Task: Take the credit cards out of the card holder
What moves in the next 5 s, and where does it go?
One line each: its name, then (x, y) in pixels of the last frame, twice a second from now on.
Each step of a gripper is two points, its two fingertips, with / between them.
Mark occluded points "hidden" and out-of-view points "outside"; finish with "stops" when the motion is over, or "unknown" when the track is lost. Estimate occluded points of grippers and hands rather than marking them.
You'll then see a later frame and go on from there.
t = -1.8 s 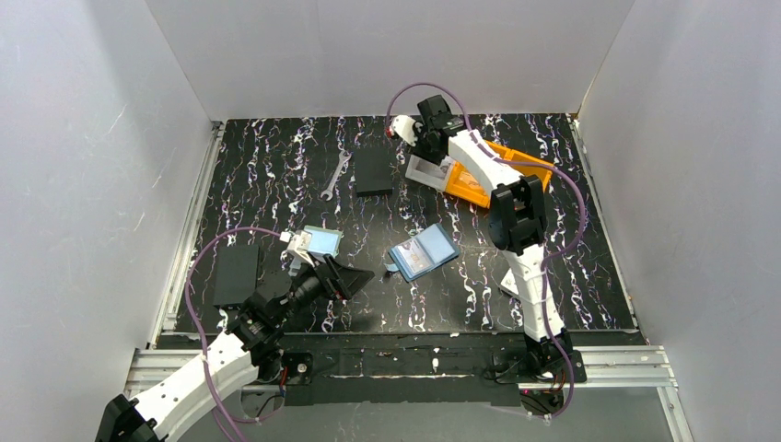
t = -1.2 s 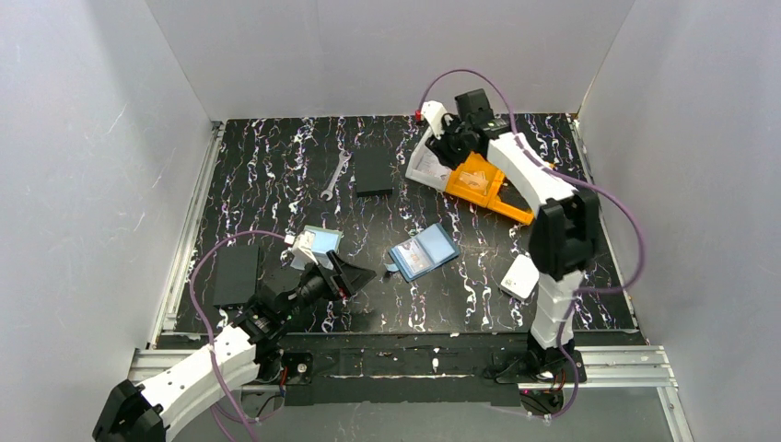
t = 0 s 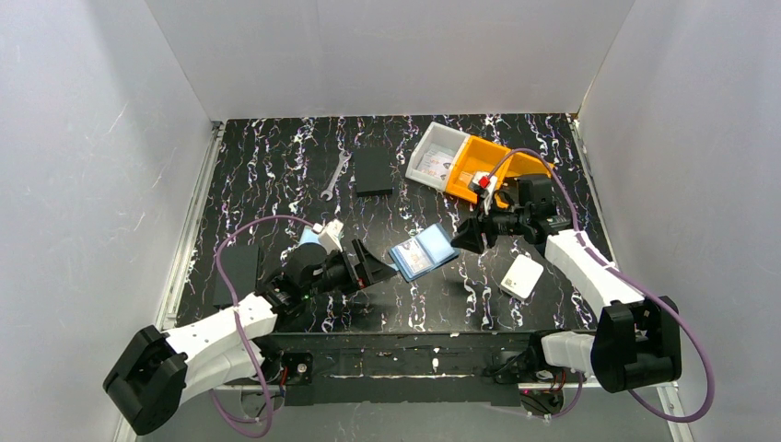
robot's left gripper: (376, 280)/(396, 271) (381, 279)/(402, 271) (384, 277)/(405, 270) (385, 277)/(407, 269) (393, 274)/(414, 266) (399, 267)/(415, 260) (408, 258)/(415, 256) stops
robot's right gripper: (450, 242)/(456, 230) (450, 244)/(456, 231) (449, 248)/(455, 235) (449, 250)/(455, 238) (443, 251)/(445, 248) (423, 254)/(423, 254) stops

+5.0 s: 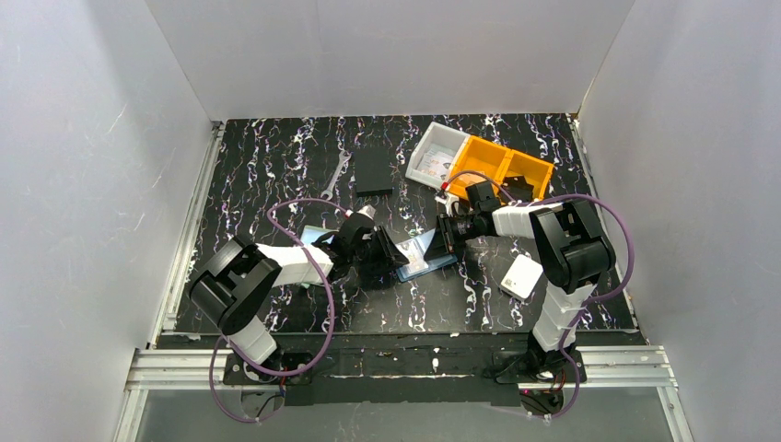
white credit card: (414, 256) (414, 256) (414, 256) (414, 256) (414, 256) (415, 255) (417, 253) (421, 251) (428, 247) (434, 238) (433, 226)
robot's left gripper: (402, 263)/(407, 260) (402, 262)/(407, 259) (406, 256)/(411, 253) (405, 260)/(409, 257) (404, 261)/(409, 258) (406, 261)/(411, 258) (407, 261)/(411, 258) (407, 260)/(411, 257) (395, 261)/(401, 257) (398, 245)/(412, 237) (415, 244)/(428, 237)
robot's right gripper: (424, 257)/(426, 256) (424, 257)/(426, 256) (424, 257)/(426, 256) (424, 257)/(426, 257) (424, 257)/(426, 257) (423, 257)/(426, 257) (426, 257)/(426, 257) (434, 252)/(434, 252) (443, 248)/(443, 248) (448, 232)/(448, 232) (445, 227)/(445, 227)

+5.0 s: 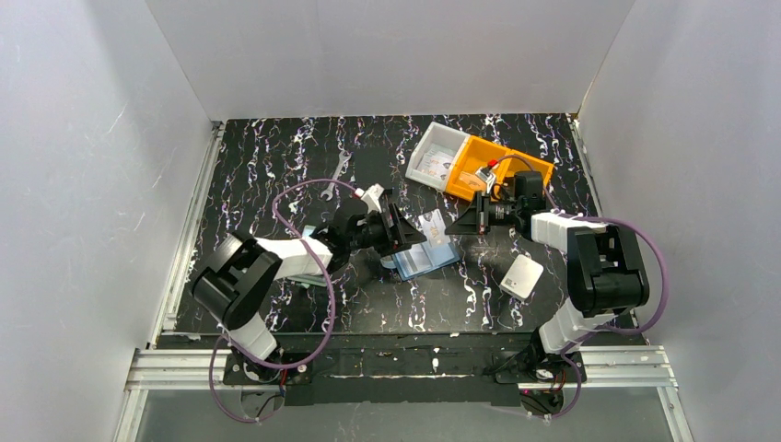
white credit card: (433, 226) (432, 220) (434, 221) (428, 240) (420, 260) (422, 256) (428, 242) (425, 220) stops
robot's left gripper: (411, 245)/(425, 237) (426, 235)/(434, 231) (434, 233)/(434, 233) (412, 257)/(413, 258) (407, 278)/(408, 278) (409, 273)/(412, 276) (377, 254)/(397, 263) (394, 239)/(407, 233) (415, 224)/(420, 218) (422, 220)/(422, 219) (417, 231)/(417, 231)
robot's right gripper: (445, 229)/(445, 229) (445, 223)/(445, 223) (446, 225)/(447, 226) (456, 246)/(452, 220) (432, 270)/(421, 247) (422, 260)/(422, 260) (437, 224)/(437, 224) (434, 211)/(434, 211) (434, 208)/(434, 208) (434, 210)/(434, 210) (432, 223)/(442, 222)

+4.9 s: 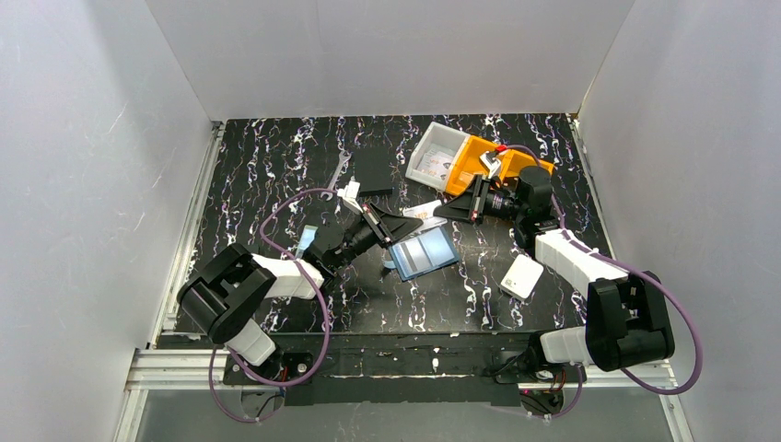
white credit card: (423, 216) (411, 242) (407, 254) (413, 256) (416, 255) (421, 250) (426, 213) (432, 175) (432, 164) stops
robot's left gripper: (422, 220)/(422, 220) (408, 243)/(408, 244) (398, 260)/(399, 261) (404, 264)/(404, 265) (411, 265)/(412, 266) (415, 262)/(416, 263) (366, 252)/(393, 265) (352, 268)/(379, 276) stops
robot's right gripper: (434, 211)/(434, 211) (437, 229)/(446, 216) (447, 246)/(447, 218) (441, 267)/(434, 234) (432, 265)/(426, 241) (422, 260)/(422, 260) (435, 197)/(435, 197) (435, 153)/(435, 153) (438, 155)/(438, 155) (435, 163)/(435, 163) (435, 165)/(436, 163)

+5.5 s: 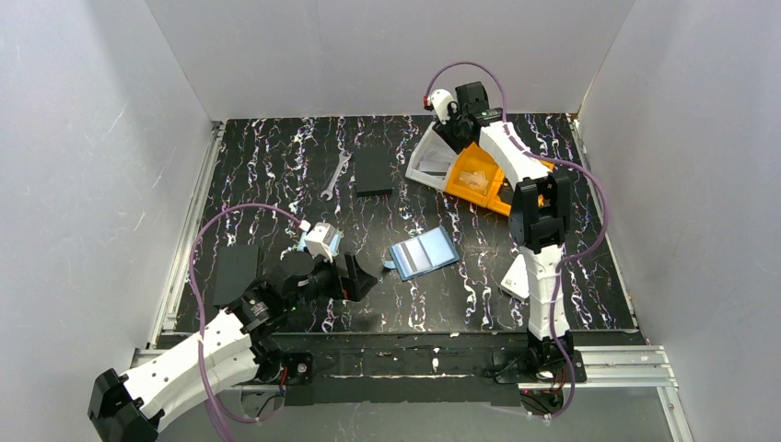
robot's left gripper: (348, 272)/(376, 278) (358, 276)/(384, 278) (375, 277)/(398, 273) (385, 278)/(407, 269) (393, 279)/(417, 269) (396, 279)/(420, 269) (399, 281)/(423, 271) (403, 279)/(422, 270) (403, 269)/(420, 260) (398, 268)/(414, 262) (357, 244)/(385, 236)
robot's right gripper: (451, 148)/(460, 138) (440, 183)/(447, 171) (445, 245)/(451, 232) (446, 247)/(453, 234) (449, 247)/(456, 234) (450, 248)/(456, 235) (450, 248)/(456, 236) (450, 249)/(456, 237) (450, 249)/(456, 237) (450, 249)/(457, 237) (485, 224)/(502, 210)

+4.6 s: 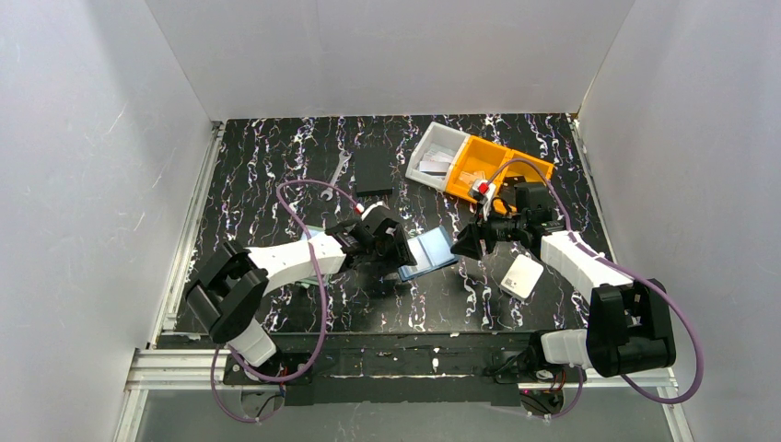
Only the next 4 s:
robot's left gripper: (398, 268)/(414, 262) (358, 245)/(386, 236) (301, 219)/(326, 205) (280, 190)/(306, 178) (277, 198)/(304, 187) stops
robot's right gripper: (450, 249)/(457, 237) (484, 225)/(501, 211) (556, 153)/(588, 152) (567, 125)/(601, 129) (568, 132)/(602, 140) stops

